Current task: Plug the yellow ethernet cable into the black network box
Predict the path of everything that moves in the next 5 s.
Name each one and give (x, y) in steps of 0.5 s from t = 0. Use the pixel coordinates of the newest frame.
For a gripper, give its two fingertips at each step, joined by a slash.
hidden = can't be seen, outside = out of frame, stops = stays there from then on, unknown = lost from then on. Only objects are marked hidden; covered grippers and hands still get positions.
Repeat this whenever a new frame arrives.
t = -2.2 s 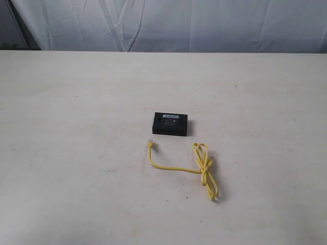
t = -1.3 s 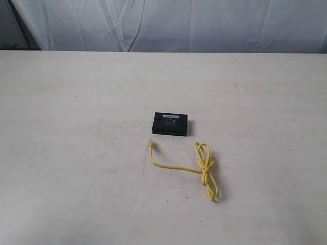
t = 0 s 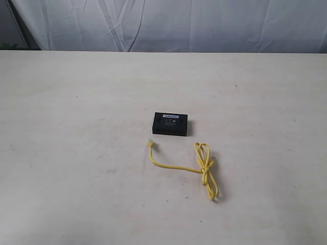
robot's right gripper: outside outside outside outside outside outside outside (281, 89)/(281, 89) (232, 102)/(232, 102) (184, 106)/(184, 106) (150, 111)/(150, 111)

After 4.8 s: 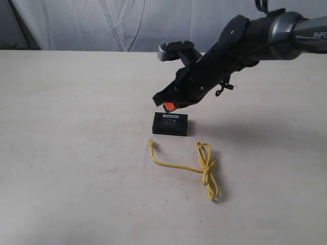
black network box: (170, 124) (171, 124) (174, 126) (178, 128) (178, 128) (178, 128) (178, 128) (181, 127) (194, 130) (207, 134) (213, 135)
robot's right gripper: (163, 109)/(163, 109) (140, 112)/(140, 112) (151, 115)/(151, 115) (161, 110)/(161, 110) (177, 110)/(177, 110) (179, 123)/(179, 123) (174, 124)/(174, 124) (182, 129)/(182, 129) (203, 132)/(203, 132) (211, 137)/(211, 137) (209, 130)/(209, 130)

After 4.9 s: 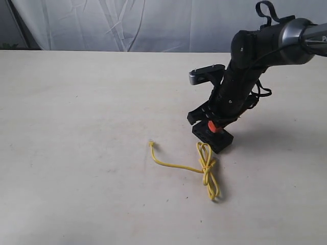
robot's left gripper: outside outside outside outside outside outside outside outside outside (53, 84)/(53, 85) (144, 103)/(144, 103)
robot's right gripper: (210, 134)/(210, 134) (225, 106)/(225, 106) (233, 112)/(233, 112) (231, 108)/(231, 108) (231, 106)/(231, 106) (232, 104)/(232, 104) (233, 105)/(233, 105) (233, 103)/(233, 103) (233, 103)/(233, 103) stops

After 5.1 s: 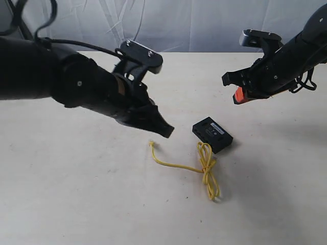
yellow ethernet cable: (196, 169) (196, 169) (196, 169) (196, 169) (194, 170) (195, 169) (194, 170) (189, 171) (188, 170) stops
robot's left gripper: (154, 117)/(154, 117) (145, 160)/(145, 160) (151, 143)/(151, 143) (155, 146)/(155, 146) (143, 140)/(145, 141) (139, 128)/(155, 138) (138, 144)/(153, 153) (143, 148)/(147, 151) (143, 142)/(143, 142) (149, 126)/(149, 127) (132, 143)/(151, 151)

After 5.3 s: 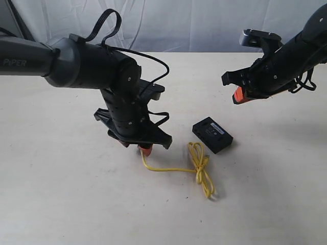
yellow ethernet cable: (190, 168) (166, 177) (152, 172) (149, 176) (149, 188) (152, 192) (155, 192) (159, 190) (162, 184) stops
robot's left gripper: (130, 145)/(150, 154) (130, 153)/(134, 156) (142, 124)/(144, 128) (156, 116)/(157, 121) (165, 130)/(166, 135) (163, 143)/(165, 147) (171, 142)/(173, 146) (177, 139)/(179, 143) (174, 132)/(176, 136) (173, 140)/(174, 144) (175, 136)/(176, 140)
robot's right gripper: (234, 100)/(234, 100) (234, 100)/(234, 100) (234, 100)/(234, 100) (230, 102)/(230, 102) (229, 104)/(229, 104) (231, 117)/(231, 117) (232, 117)/(232, 117) (229, 113)/(229, 113) (229, 115)/(229, 115) (228, 135)/(228, 135) (228, 130)/(228, 130)

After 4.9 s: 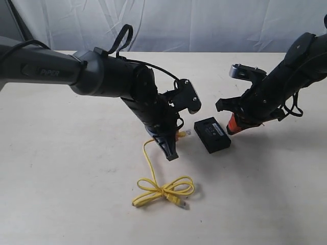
yellow ethernet cable: (163, 182) (166, 181) (168, 179) (168, 178) (168, 178) (168, 178) (168, 176) (169, 173) (169, 172) stops
robot's left gripper: (173, 137)/(175, 141) (181, 141)/(182, 145) (184, 136)/(185, 140) (181, 135)/(183, 139) (181, 134)/(182, 139) (181, 134)/(182, 138) (181, 134)/(182, 138) (180, 130)/(180, 134) (180, 127)/(180, 131) (177, 127)/(177, 131) (181, 129)/(182, 133)
robot's right gripper: (227, 131)/(227, 131) (227, 130)/(227, 130) (225, 135)/(225, 135) (226, 128)/(226, 128) (222, 127)/(222, 127) (218, 127)/(218, 127) stops

